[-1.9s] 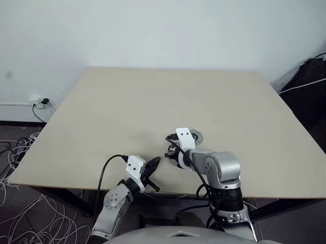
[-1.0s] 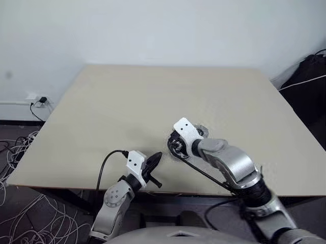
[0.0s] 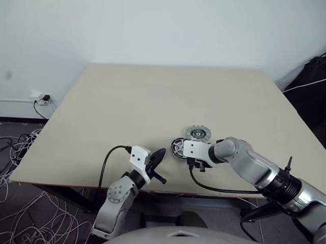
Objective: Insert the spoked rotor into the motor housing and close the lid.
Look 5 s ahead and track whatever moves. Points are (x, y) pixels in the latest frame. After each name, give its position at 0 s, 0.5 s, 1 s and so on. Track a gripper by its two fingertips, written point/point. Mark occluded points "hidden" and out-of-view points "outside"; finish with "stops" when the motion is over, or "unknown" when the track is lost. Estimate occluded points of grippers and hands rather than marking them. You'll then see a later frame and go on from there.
round gray motor housing: (182, 149) (184, 148) (187, 148) (184, 153) (180, 157) (180, 157) (180, 156) (179, 155) (178, 155) (173, 153) (169, 151)
spoked rotor: (182, 147) (184, 147) (187, 146) (184, 152) (180, 155) (180, 155) (180, 154) (179, 153) (178, 153) (173, 151) (169, 150)
round gray motor lid: (198, 134) (204, 135) (208, 142) (207, 152) (205, 156) (205, 156) (206, 155) (205, 155) (204, 154) (199, 148) (194, 143)
left gripper: (165, 148)/(166, 150) (165, 150)/(166, 151) (162, 153)/(162, 155) (159, 155)/(160, 157) (159, 158)/(159, 159) (158, 158)/(159, 160) (159, 160)/(159, 162) (160, 160)/(161, 162) (162, 159)/(163, 161) (165, 156)/(165, 158) (168, 152)/(168, 154)
right gripper: (186, 151)/(187, 148) (185, 150)/(186, 147) (186, 149)/(188, 146) (183, 155)/(185, 152) (179, 158)/(181, 155) (182, 151)/(184, 149) (204, 153)/(207, 152) (218, 158)/(221, 157) (222, 160)/(225, 160) (207, 155)/(209, 154) (191, 150)/(193, 149)

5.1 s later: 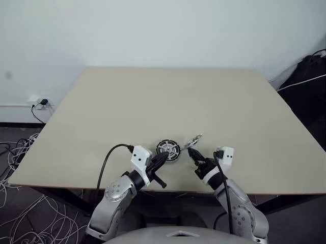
round gray motor lid: (193, 142) (196, 147) (196, 149) (196, 149) (195, 149) (194, 149) (191, 142) (167, 145) (167, 149) stops
left gripper: (168, 151)/(169, 154) (166, 149)/(167, 151) (165, 148)/(166, 150) (165, 151)/(166, 153) (165, 152)/(166, 155) (165, 150)/(166, 152) (168, 149)/(169, 151) (167, 149)/(167, 151) (160, 145)/(161, 147) (152, 153)/(153, 155) (150, 158)/(151, 160)
right gripper: (187, 149)/(190, 147) (182, 157)/(183, 155) (205, 158)/(207, 157) (211, 157)/(214, 157) (208, 155)/(211, 155) (203, 153)/(206, 153) (194, 151)/(196, 150) (173, 140)/(175, 138) (164, 139)/(166, 137) (161, 147)/(168, 139) (166, 149)/(174, 141)

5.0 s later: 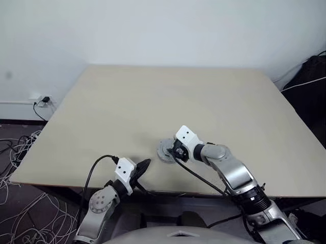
left gripper: (150, 159)/(151, 160) (151, 159)/(151, 161) (152, 161)/(153, 162) (158, 155)/(159, 156) (166, 149)/(166, 151) (148, 150)/(148, 152) (143, 152)/(144, 153) (141, 153)/(142, 154) (142, 154)/(143, 156) (144, 156)/(145, 158) (144, 158)/(145, 160)

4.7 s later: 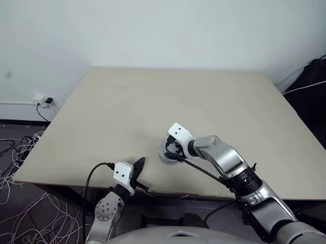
left gripper: (144, 157)/(145, 159) (144, 159)/(145, 160) (144, 160)/(145, 161) (144, 160)/(145, 162) (145, 159)/(146, 160) (146, 158)/(147, 159) (147, 152)/(148, 153) (148, 145)/(149, 147) (155, 143)/(156, 145) (164, 144)/(164, 146) (168, 143)/(168, 145)

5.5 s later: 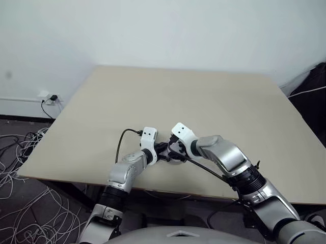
round gray motor housing: (174, 152) (177, 153) (177, 153) (177, 153) (177, 153) (177, 153) (176, 153) (174, 154) (172, 154) (168, 154) (169, 154)
round gray motor lid: (174, 150) (177, 150) (177, 150) (177, 150) (177, 150) (177, 150) (176, 151) (174, 152) (172, 152) (168, 151) (169, 151)
left gripper: (169, 143)/(169, 145) (169, 143)/(169, 145) (169, 144)/(169, 146) (169, 144)/(170, 147) (169, 145)/(170, 147) (169, 144)/(169, 146) (168, 144)/(169, 146) (167, 144)/(167, 146) (165, 143)/(165, 145) (162, 142)/(163, 144) (162, 143)/(163, 145)
right gripper: (169, 155)/(178, 142) (169, 152)/(181, 140) (174, 150)/(188, 140) (182, 151)/(193, 143) (188, 148)/(189, 144) (179, 151)/(178, 145) (179, 153)/(177, 145) (179, 157)/(176, 148) (177, 160)/(173, 151) (172, 164)/(169, 157) (173, 164)/(169, 157)

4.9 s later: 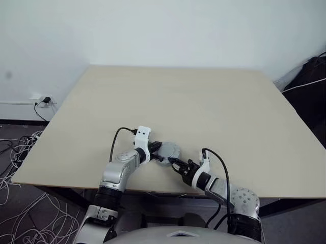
round gray motor housing: (168, 155) (170, 152) (169, 150) (169, 143) (165, 138) (155, 145) (153, 149) (153, 147) (142, 140) (131, 132) (126, 131)
round gray motor lid: (168, 151) (170, 149) (169, 147) (169, 140) (165, 135) (155, 141) (153, 146) (153, 144) (142, 136) (131, 129) (126, 129)
left gripper: (162, 142)/(163, 144) (162, 141)/(162, 143) (157, 128)/(157, 130) (143, 140)/(143, 144) (146, 142)/(145, 148) (152, 142)/(151, 155) (152, 143)/(151, 156) (151, 142)/(150, 154) (141, 135)/(140, 146) (131, 128)/(130, 138) (125, 126)/(125, 136)
right gripper: (172, 165)/(168, 159) (175, 161)/(172, 154) (175, 159)/(172, 152) (175, 152)/(172, 145) (172, 148)/(169, 140) (164, 155)/(160, 147) (162, 159)/(157, 151) (161, 157)/(157, 149) (163, 151)/(169, 145) (165, 146)/(181, 141) (166, 146)/(183, 136)

